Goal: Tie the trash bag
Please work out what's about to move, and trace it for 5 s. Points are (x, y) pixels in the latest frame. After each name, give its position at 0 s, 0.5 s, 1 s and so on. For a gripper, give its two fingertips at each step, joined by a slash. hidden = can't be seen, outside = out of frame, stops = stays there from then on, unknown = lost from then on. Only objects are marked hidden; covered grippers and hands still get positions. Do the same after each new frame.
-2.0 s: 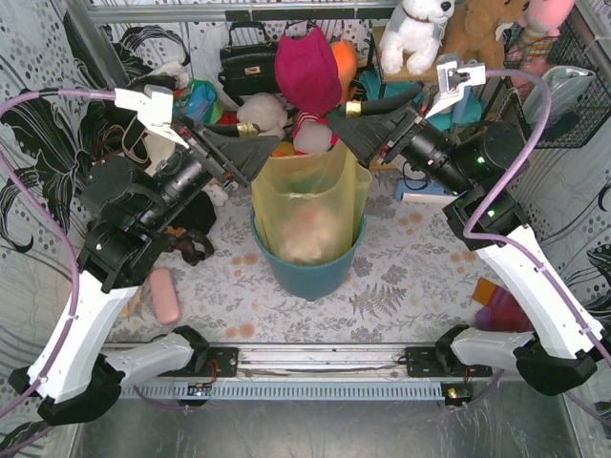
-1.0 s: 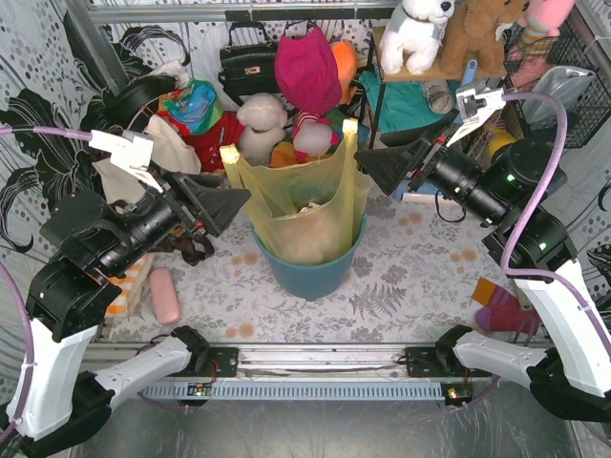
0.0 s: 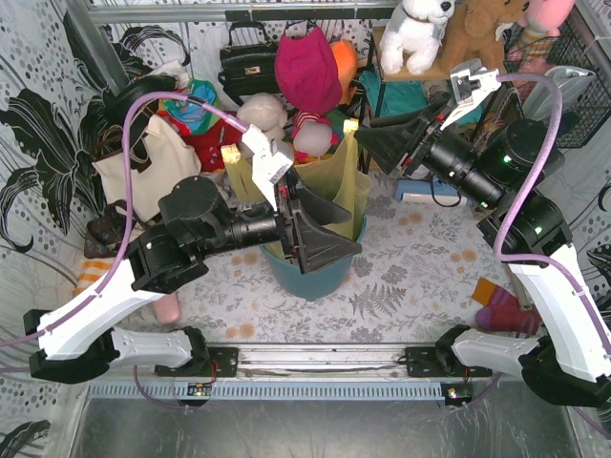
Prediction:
robot's left gripper: (347, 211)/(358, 240) (331, 179)/(355, 208) (326, 167)/(353, 200) (336, 161)/(365, 193) (329, 142)/(361, 178) (345, 124)/(361, 164) (357, 137)/(361, 155) (357, 144)/(357, 144) stops
robot's right gripper: (358, 130)/(371, 121) (356, 128)/(364, 122) (353, 123)/(353, 123) (356, 118)/(356, 118) (357, 124)/(357, 124) (359, 132)/(359, 132) (358, 133)/(358, 133) (358, 136)/(362, 131) (348, 136)/(362, 120) (347, 144)/(351, 138) (355, 128)/(355, 128)

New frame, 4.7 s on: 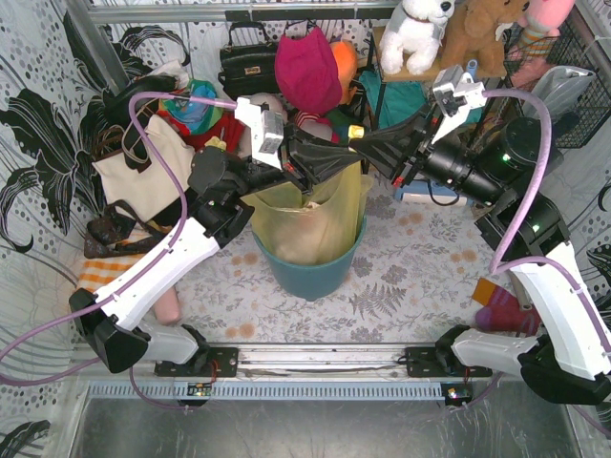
robot's right gripper: (352, 139)/(352, 139) (358, 123)/(358, 123) (379, 116)/(379, 116) (358, 138)/(372, 119) (347, 132)/(347, 132) (352, 121)/(352, 121) (370, 106)/(370, 106) (362, 126)/(372, 111) (359, 127)/(366, 117) (359, 128)/(367, 118) (362, 123)/(362, 123)

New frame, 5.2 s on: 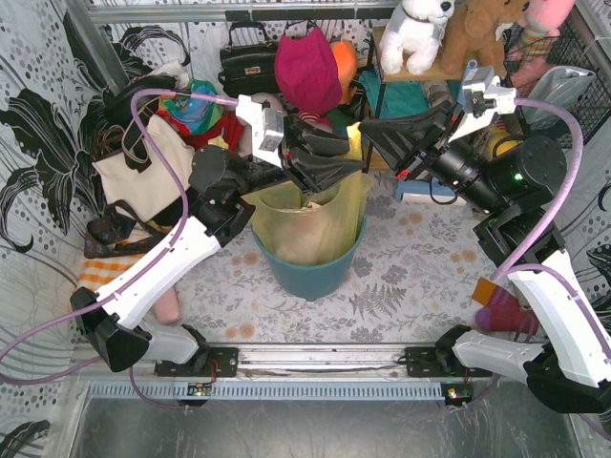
yellow trash bag: (305, 205) (305, 204) (305, 204) (305, 204) (305, 204) (304, 205) (301, 216) stops
robot's left gripper: (358, 139)/(361, 157) (354, 123)/(360, 141) (357, 125)/(360, 135) (357, 124)/(360, 134) (356, 123)/(359, 132) (355, 133)/(355, 133) (342, 175)/(342, 175) (331, 203)/(331, 203) (338, 211)/(338, 211) stops
robot's right gripper: (362, 123)/(362, 123) (362, 123)/(362, 123) (362, 123)/(362, 123) (362, 123)/(362, 123) (362, 123)/(362, 123) (360, 126)/(365, 119) (339, 117)/(349, 105) (298, 131)/(309, 111) (260, 150)/(262, 121) (238, 151)/(235, 130) (228, 164)/(223, 140)

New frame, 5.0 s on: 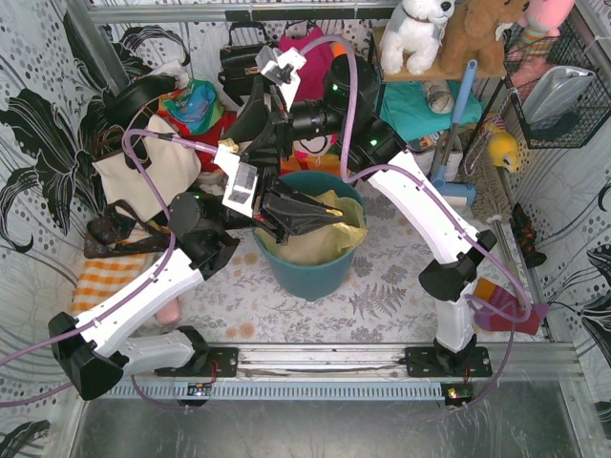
robot's left gripper: (341, 214)/(341, 214) (342, 215)/(342, 215) (343, 215)/(343, 215) (340, 186)/(340, 186) (326, 180)/(326, 180) (315, 176)/(315, 176) (305, 171)/(305, 171) (305, 172)/(305, 172) (308, 173)/(308, 173) (313, 186)/(313, 186) (339, 170)/(339, 170)
robot's right gripper: (228, 164)/(223, 140) (224, 156)/(221, 148) (221, 140)/(221, 140) (243, 115)/(243, 115) (305, 136)/(305, 136) (322, 162)/(322, 162) (323, 176)/(323, 176) (312, 203)/(312, 203) (311, 205)/(311, 205) (299, 127)/(299, 127) (238, 107)/(238, 107)

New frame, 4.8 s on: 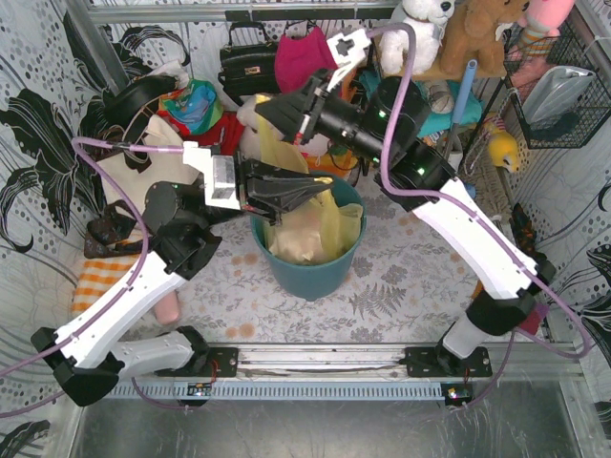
yellow trash bag: (305, 207) (305, 212) (305, 217) (305, 220) (305, 224) (304, 224) (301, 224) (300, 224) (300, 222) (301, 219) (304, 214)
robot's left gripper: (329, 177)/(329, 177) (338, 175)/(338, 175) (316, 172)/(316, 172) (304, 167)/(304, 167) (297, 164)/(297, 164) (301, 164)/(301, 164) (302, 163)/(302, 163) (303, 163)/(303, 163) (303, 164)/(303, 164) (300, 165)/(300, 165) (287, 164)/(300, 179)
robot's right gripper: (260, 104)/(260, 104) (251, 133)/(251, 133) (297, 153)/(297, 153) (314, 169)/(314, 169) (307, 181)/(307, 181) (292, 196)/(292, 196) (281, 214)/(281, 214) (277, 217)/(277, 217) (270, 220)/(270, 220) (282, 204)/(282, 204) (303, 194)/(303, 194)

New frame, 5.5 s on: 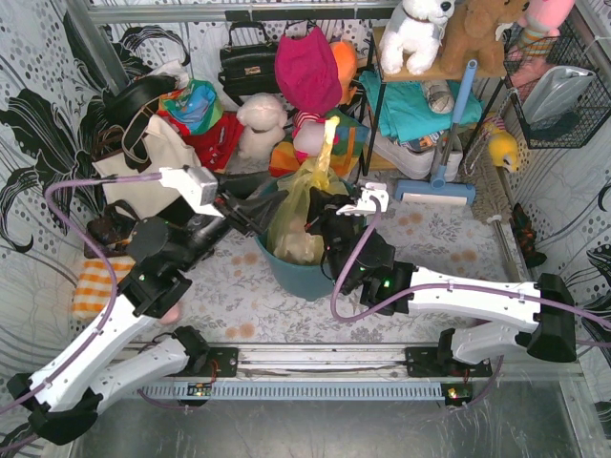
robot's left gripper: (271, 173)/(290, 191) (288, 185)/(303, 198) (292, 186)/(299, 193) (293, 185)/(299, 190) (297, 188)/(303, 194) (274, 184)/(291, 198) (294, 203)/(295, 204) (298, 221)/(298, 221) (303, 242)/(303, 242) (297, 227)/(302, 237) (273, 177)/(293, 194)
robot's right gripper: (315, 188)/(315, 188) (306, 197)/(306, 197) (301, 203)/(301, 203) (296, 210)/(296, 210) (293, 203)/(293, 203) (301, 198)/(301, 198) (303, 202)/(303, 202) (302, 195)/(302, 195) (313, 188)/(313, 188) (323, 187)/(323, 187) (321, 187)/(321, 187)

